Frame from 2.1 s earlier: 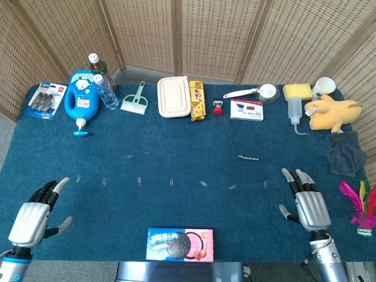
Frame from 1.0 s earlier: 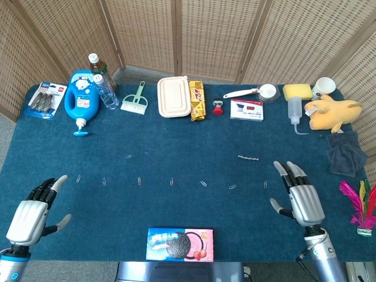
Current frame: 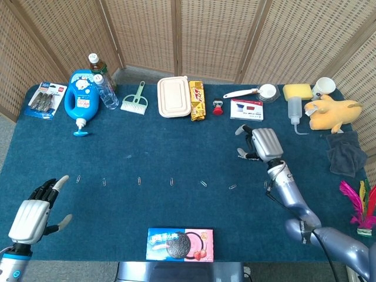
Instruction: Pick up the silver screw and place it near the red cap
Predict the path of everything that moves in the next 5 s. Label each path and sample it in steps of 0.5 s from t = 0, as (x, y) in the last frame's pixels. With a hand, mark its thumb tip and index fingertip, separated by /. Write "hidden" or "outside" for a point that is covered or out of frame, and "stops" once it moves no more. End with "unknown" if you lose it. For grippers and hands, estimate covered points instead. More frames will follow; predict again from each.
silver twisted screw: (248, 158) (248, 158) (248, 158) (248, 158) (248, 158) (249, 158) (249, 158) (250, 159) (248, 158) (241, 159) (228, 162)
right hand: (239, 149)/(236, 133) (239, 153)/(239, 145) (240, 155)/(240, 148) (239, 158)/(238, 152) (240, 161)/(240, 155) (242, 159)/(242, 155) (243, 159)/(243, 156) (243, 160)/(244, 156) (241, 158)/(242, 155) (233, 160)/(236, 157) (219, 162)/(223, 160)

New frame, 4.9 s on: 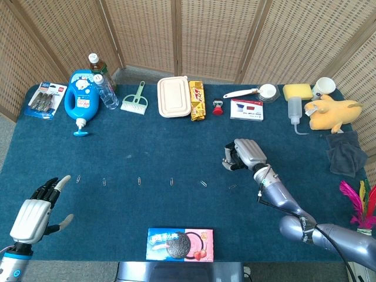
silver twisted screw: (233, 162) (211, 164) (197, 162) (186, 166) (175, 173) (170, 178) (172, 175) (196, 154) (226, 145) (243, 143) (229, 139)
metal paper clip: (172, 182) (172, 182) (172, 182) (172, 182) (172, 182) hidden hidden hidden hidden hidden (230, 142)
right hand: (223, 162)/(227, 160) (202, 163)/(207, 163) (188, 161)/(194, 160) (176, 166)/(182, 166) (166, 173)/(172, 173) (161, 178)/(167, 178) (163, 175)/(168, 175) (187, 155)/(192, 154) (216, 145)/(222, 145) (233, 143)/(238, 143) (234, 141)/(242, 123)

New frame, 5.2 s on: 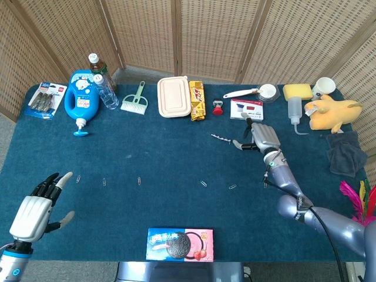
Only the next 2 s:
left hand: (73, 212)/(72, 173) (71, 212)/(68, 173) (68, 214)/(66, 176) (66, 217)/(65, 182) (65, 222)/(64, 187)
right hand: (233, 141)/(243, 114) (241, 140)/(251, 111) (255, 151)/(266, 119) (271, 173)/(284, 139) (285, 196)/(301, 162)

